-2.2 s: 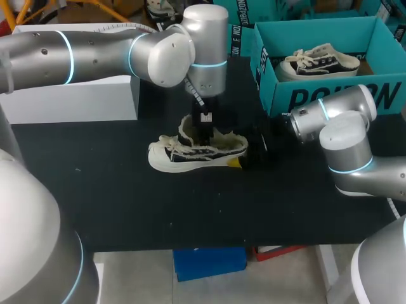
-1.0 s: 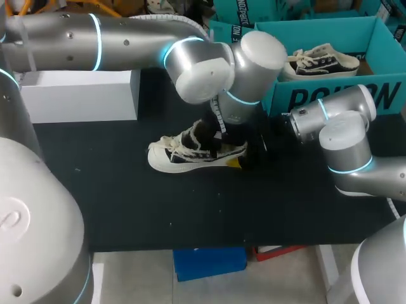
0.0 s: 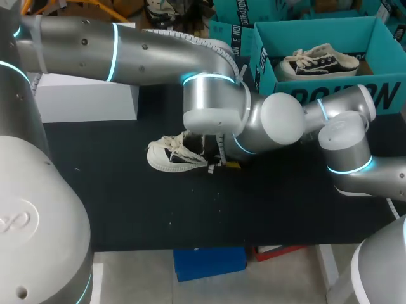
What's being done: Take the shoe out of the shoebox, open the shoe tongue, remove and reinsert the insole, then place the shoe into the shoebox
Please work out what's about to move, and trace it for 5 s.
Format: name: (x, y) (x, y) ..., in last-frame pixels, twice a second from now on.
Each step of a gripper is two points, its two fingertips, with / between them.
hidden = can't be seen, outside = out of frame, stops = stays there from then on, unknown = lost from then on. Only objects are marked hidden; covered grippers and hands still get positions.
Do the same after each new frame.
blue insole: hidden hidden hidden hidden (203, 146) (204, 146) (205, 145) (209, 145) (216, 144) (218, 145) (220, 149)
robot's left gripper: (199, 147)/(198, 154) (197, 143)/(197, 151) (199, 149)/(199, 150) (197, 149)/(197, 150) (193, 149)/(193, 149) (194, 145)/(194, 146) (199, 141)/(199, 141) (211, 144)/(211, 144) (225, 128)/(221, 144) (234, 133)/(229, 146) (235, 138)/(232, 150)

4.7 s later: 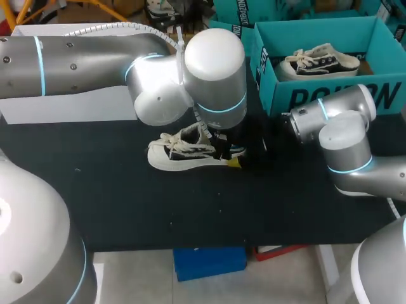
blue insole: (219, 149) (221, 149) (223, 148) (226, 147) (228, 145) (230, 136) (237, 125) (240, 122) (235, 127) (231, 122) (231, 118)
robot's left gripper: (236, 141)/(232, 153) (236, 137)/(233, 150) (238, 136)/(236, 148) (239, 140)/(239, 141) (243, 141)/(242, 142) (248, 127)/(248, 128) (245, 114)/(245, 115) (246, 104)/(246, 105) (241, 109)/(241, 110) (230, 96)/(230, 96) (222, 86)/(221, 87)

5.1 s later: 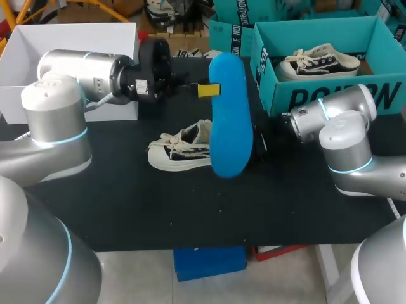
robot's right gripper: (228, 163)/(224, 144) (228, 163)/(224, 144) (232, 161)/(226, 140) (233, 148)/(230, 127) (230, 146)/(226, 124) (226, 143)/(222, 122) (224, 145)/(218, 124) (221, 144)/(214, 122) (229, 143)/(222, 119) (236, 146)/(230, 121) (243, 149)/(239, 125)

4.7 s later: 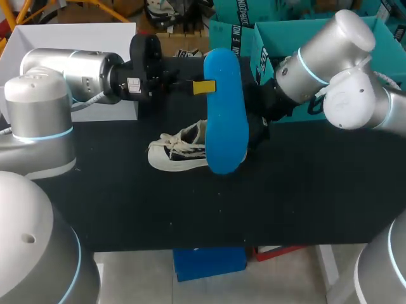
robot's right gripper: (239, 147)/(235, 122) (244, 151)/(240, 127) (247, 157)/(244, 134) (247, 161)/(244, 138) (248, 155)/(245, 132) (247, 145)/(242, 123) (237, 137)/(232, 116) (224, 139)/(219, 118) (214, 143)/(210, 123) (209, 144)/(206, 126) (205, 146)/(203, 137)

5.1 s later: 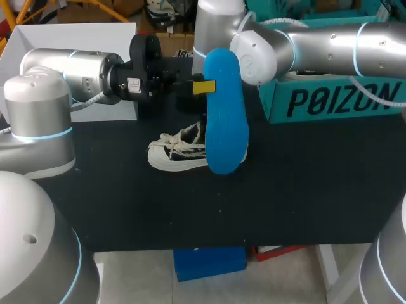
black and white canvas sneaker: (197, 149) (197, 150) (197, 151) (197, 144) (207, 132) (211, 122) (213, 124) (214, 127) (211, 130) (208, 134) (206, 137)
robot's right gripper: (204, 147)/(203, 138) (199, 146)/(199, 146) (201, 146)/(201, 145) (202, 138)/(202, 137) (214, 125)/(215, 125) (222, 115)/(223, 114) (229, 119)/(231, 119) (230, 122)/(231, 122) (222, 133)/(223, 133) (219, 138)/(221, 138) (211, 133)/(232, 130)

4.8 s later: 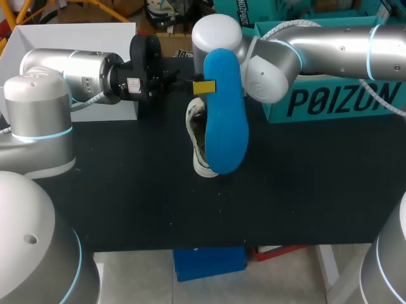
blue insole: (226, 113) (226, 113) (226, 113) (226, 113) (226, 113) (226, 113) (226, 113) (226, 113) (226, 114) (222, 116) (215, 118)
robot's left gripper: (217, 81)/(216, 82) (217, 81)/(216, 82) (217, 81)/(216, 82) (217, 81)/(216, 82) (217, 81)/(216, 82) (217, 81)/(216, 82) (217, 81)/(216, 82) (217, 81)/(216, 82) (218, 83)/(217, 83) (210, 107)/(210, 108) (205, 118)/(205, 120)
robot's right gripper: (213, 138)/(227, 136) (207, 129)/(236, 124) (211, 122)/(241, 119) (214, 111)/(240, 116) (221, 108)/(241, 116) (228, 97)/(242, 111) (235, 93)/(242, 110) (245, 96)/(250, 115) (242, 105)/(247, 123) stops

